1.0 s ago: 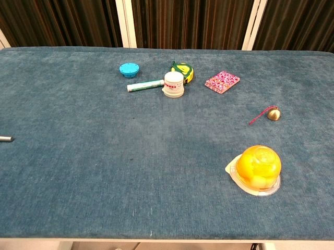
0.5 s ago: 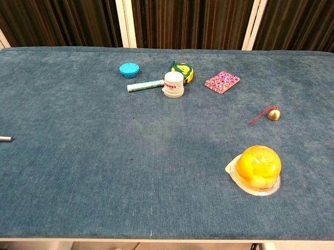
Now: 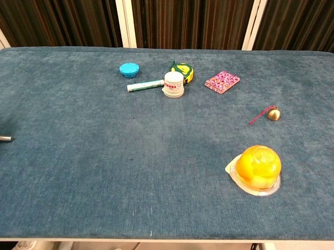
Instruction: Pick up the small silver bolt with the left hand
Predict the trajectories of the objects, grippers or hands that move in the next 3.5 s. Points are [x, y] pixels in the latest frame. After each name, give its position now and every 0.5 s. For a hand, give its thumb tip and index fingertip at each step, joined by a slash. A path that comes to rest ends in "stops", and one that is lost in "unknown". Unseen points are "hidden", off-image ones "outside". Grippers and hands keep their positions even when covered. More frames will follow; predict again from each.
small silver bolt: [5, 139] [5, 139] [5, 139] [5, 139] [5, 139] [5, 138] [6, 128] [7, 96]
black left robot hand: outside [4, 136]/[18, 111] outside [0, 143]/[0, 128] [0, 143]/[0, 131] [0, 142]/[0, 133] [0, 133]/[1, 123] [0, 101]/[3, 92]

